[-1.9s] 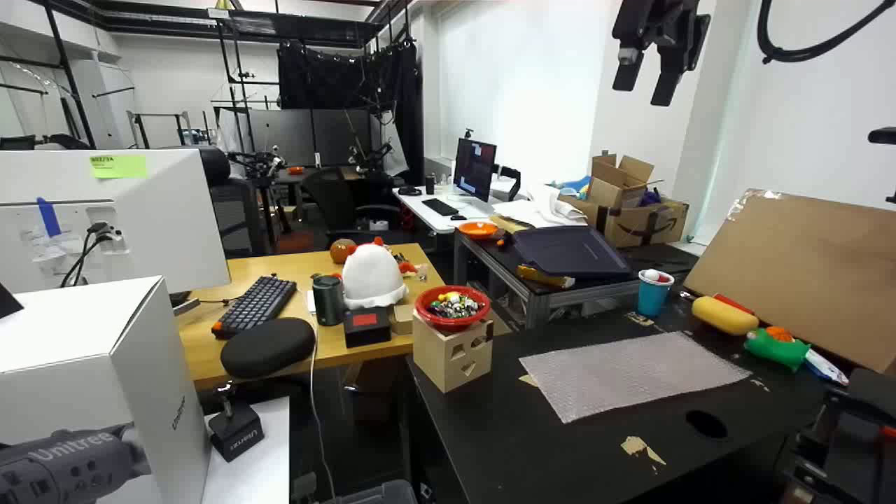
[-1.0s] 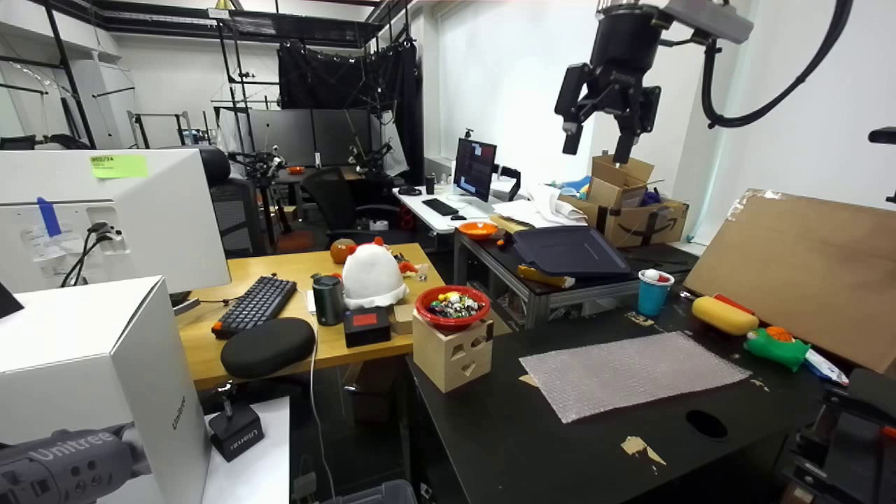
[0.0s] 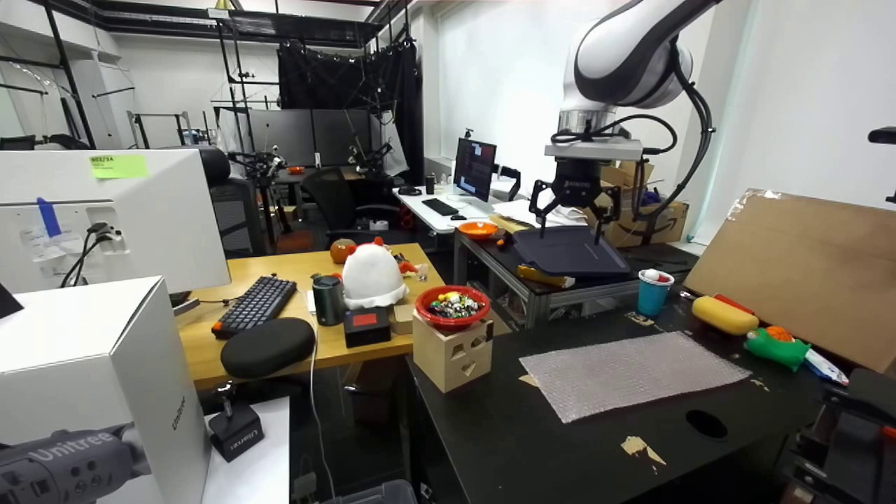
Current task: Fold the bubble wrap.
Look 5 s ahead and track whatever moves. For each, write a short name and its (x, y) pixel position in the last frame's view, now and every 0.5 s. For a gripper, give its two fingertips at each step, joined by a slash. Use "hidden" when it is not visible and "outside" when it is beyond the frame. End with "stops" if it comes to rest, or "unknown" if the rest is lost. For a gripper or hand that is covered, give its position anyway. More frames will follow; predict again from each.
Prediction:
gripper: (592, 244)/(543, 238) (581, 258)/(539, 250) (555, 285)/(518, 274) (549, 330)/(518, 316) (552, 367)/(529, 350) (561, 386)/(539, 368) (558, 390)/(539, 372) (561, 404)/(543, 384) (554, 388)/(539, 372) (545, 364)/(530, 346) (558, 358)/(541, 338)

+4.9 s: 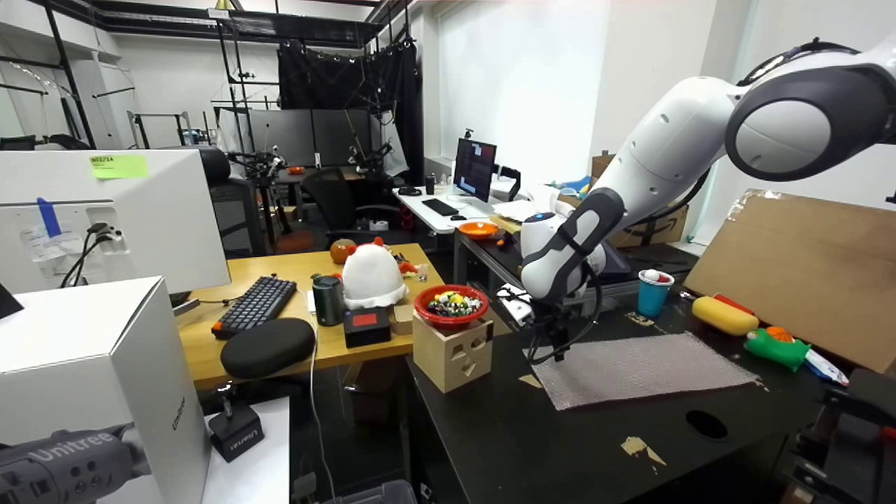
bubble wrap sheet: (636, 368) (636, 368) (636, 368) (633, 367) (612, 358) (582, 344) (541, 323) (539, 328) stops
gripper: (558, 358)/(541, 338) (556, 362)/(541, 341) (549, 389)/(537, 366) (548, 389)/(538, 369) (534, 368)/(530, 361) (503, 313)/(503, 311) (487, 261)/(487, 259) (509, 257)/(508, 255) (511, 269)/(511, 268) (504, 285)/(504, 283) (526, 270)/(526, 269)

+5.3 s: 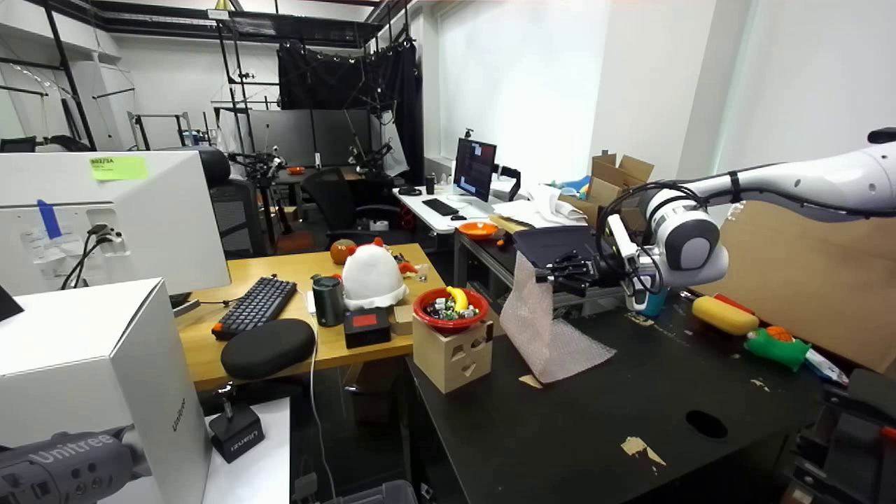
gripper: (537, 282)/(537, 277) (542, 297)/(539, 276) (535, 298)/(530, 272) (517, 317)/(510, 291) (532, 329)/(523, 300) (554, 347)/(530, 311) (596, 388)/(555, 353) (645, 418)/(590, 392) (677, 409)/(622, 401) (669, 355)/(624, 364) (636, 308)/(597, 320)

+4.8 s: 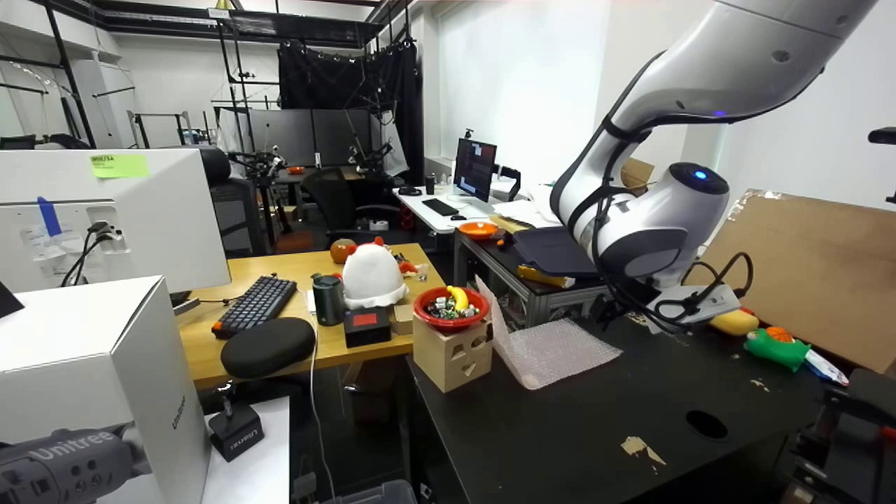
gripper: (646, 316)/(606, 329) (632, 329)/(591, 337) (649, 384)/(602, 387) (669, 418)/(621, 426) (673, 420)/(622, 424) (672, 379)/(618, 369) (647, 355)/(598, 332) (639, 369)/(597, 336) (630, 367)/(603, 331) (617, 337)/(606, 305) (585, 308)/(577, 278)

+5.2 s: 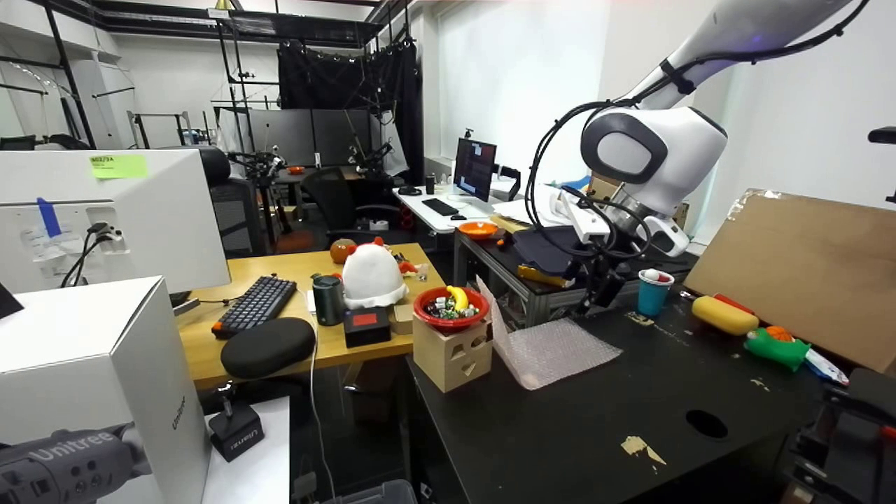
gripper: (582, 314)/(568, 282) (583, 319)/(568, 287) (573, 332)/(565, 299) (553, 308)/(555, 277) (539, 321)/(540, 292) (532, 333)/(527, 302) (524, 344)/(507, 309) (516, 320)/(506, 286) (504, 324)/(504, 292) (477, 306)/(493, 282) (475, 308)/(499, 289)

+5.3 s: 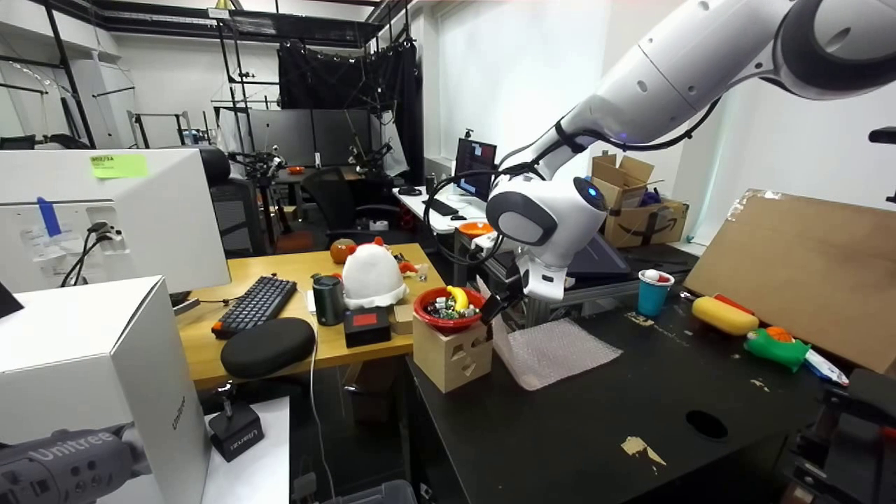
bubble wrap sheet: (545, 344) (545, 345) (544, 345) (539, 339) (538, 338) (543, 346) (547, 353) (553, 357) (559, 359) (564, 359) (569, 360)
gripper: (487, 324)/(512, 307) (493, 332)/(519, 319) (497, 330)/(509, 324) (498, 303)/(499, 303) (507, 285)/(508, 286) (510, 309)/(511, 310) (540, 326)/(541, 327) (569, 341)/(570, 342) (595, 353)/(597, 354) (603, 348)/(621, 352) (601, 343)/(640, 343)

